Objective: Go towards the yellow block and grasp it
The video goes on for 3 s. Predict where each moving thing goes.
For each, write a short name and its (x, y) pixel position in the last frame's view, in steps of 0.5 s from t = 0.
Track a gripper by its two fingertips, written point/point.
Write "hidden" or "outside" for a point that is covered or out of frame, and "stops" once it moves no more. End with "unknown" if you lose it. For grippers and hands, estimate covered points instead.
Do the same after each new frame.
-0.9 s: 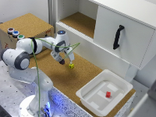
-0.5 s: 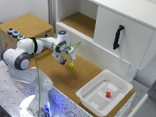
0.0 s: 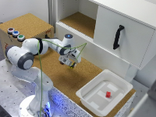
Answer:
yellow block: (71, 66) (71, 66) (71, 66) (71, 66) (72, 66) (72, 61) (69, 53)
gripper: (76, 63)/(69, 59) (75, 64)/(68, 61) (76, 65)/(68, 62) (76, 64)/(69, 62) (74, 64)/(70, 63) (75, 59)/(72, 58) (72, 50)/(69, 49)

